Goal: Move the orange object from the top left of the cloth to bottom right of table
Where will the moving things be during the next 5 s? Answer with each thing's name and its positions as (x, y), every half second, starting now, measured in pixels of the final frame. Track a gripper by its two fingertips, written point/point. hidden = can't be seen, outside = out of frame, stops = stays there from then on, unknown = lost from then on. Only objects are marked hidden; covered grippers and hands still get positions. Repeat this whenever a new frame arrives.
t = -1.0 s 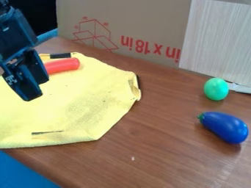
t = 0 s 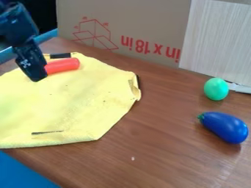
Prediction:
orange toy sausage: (53, 67) (53, 67) (53, 67) (53, 67) (53, 67) (53, 67) (54, 68) (59, 67) (83, 58) (101, 94) (116, 138)
yellow cloth: (60, 102) (60, 102) (60, 102) (60, 102) (60, 102) (60, 102) (60, 102) (62, 102) (69, 103) (76, 112) (76, 113)
black robot gripper: (40, 79)/(44, 67) (41, 72)/(43, 60) (43, 68)/(44, 56) (48, 65)/(47, 53) (55, 65)/(53, 54) (59, 69)/(57, 58) (60, 72)/(58, 61) (65, 70)/(63, 61) (87, 63)/(85, 52) (107, 100)/(107, 86) (122, 147)/(125, 129)

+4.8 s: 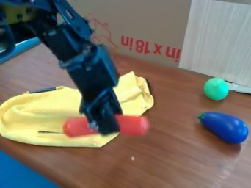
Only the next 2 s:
orange toy sausage: (106, 125) (132, 158) (155, 171) (154, 169) (153, 168)
black robot gripper: (111, 132)/(114, 116) (137, 169)/(142, 148) (161, 183)/(164, 161) (151, 184)/(155, 151) (126, 149)/(135, 115)

